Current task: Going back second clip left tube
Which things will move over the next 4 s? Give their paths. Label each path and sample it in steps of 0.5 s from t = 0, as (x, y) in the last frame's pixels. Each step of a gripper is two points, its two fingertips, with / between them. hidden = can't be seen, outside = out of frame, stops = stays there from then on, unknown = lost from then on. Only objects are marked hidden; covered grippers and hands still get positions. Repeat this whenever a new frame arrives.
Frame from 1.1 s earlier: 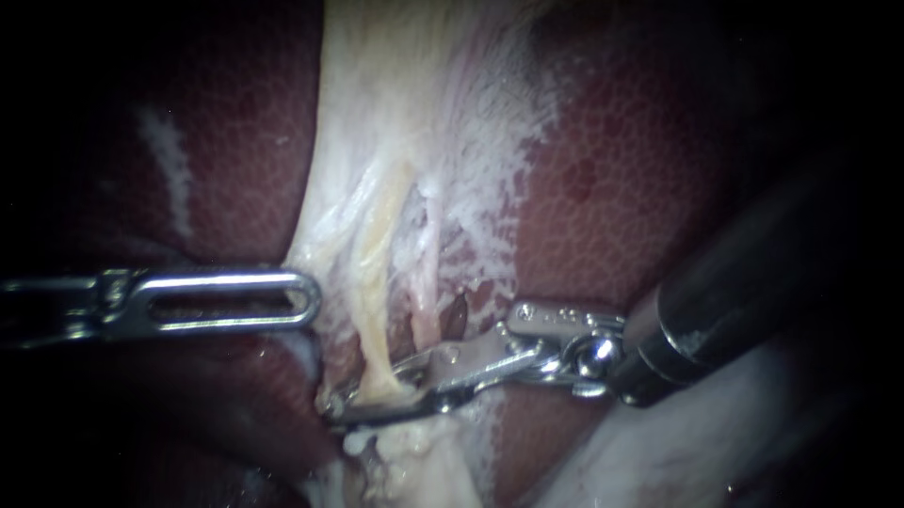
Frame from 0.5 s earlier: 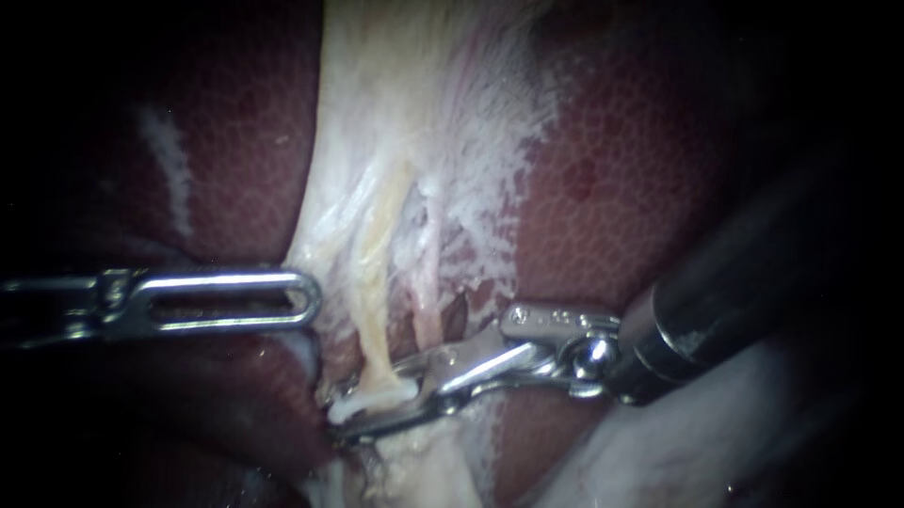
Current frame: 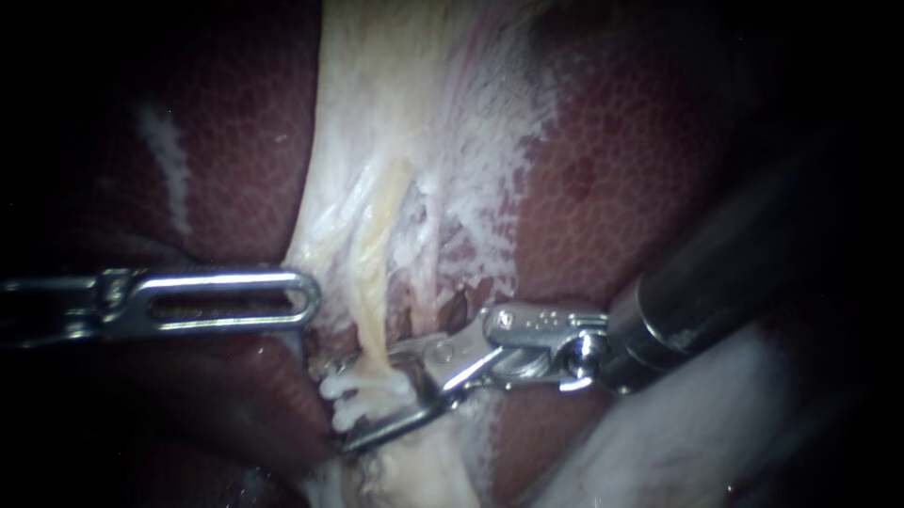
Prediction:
white surgical clip: (364, 382) (369, 381) (374, 380) (378, 380) (380, 384) (382, 388) (383, 389) (384, 388) (394, 381)
left gripper: (321, 298)/(314, 303) (322, 298)/(314, 303) (323, 299)/(315, 303) (323, 299)/(315, 303) (322, 299)/(314, 303) (321, 299)/(314, 303) (321, 298)/(314, 303) (323, 296)/(315, 302) (336, 285)/(329, 292)
right gripper: (323, 371)/(345, 447) (324, 367)/(343, 442) (325, 362)/(341, 436) (341, 353)/(354, 428) (412, 325)/(427, 408) (484, 296)/(500, 389) (541, 258)/(557, 356) stops

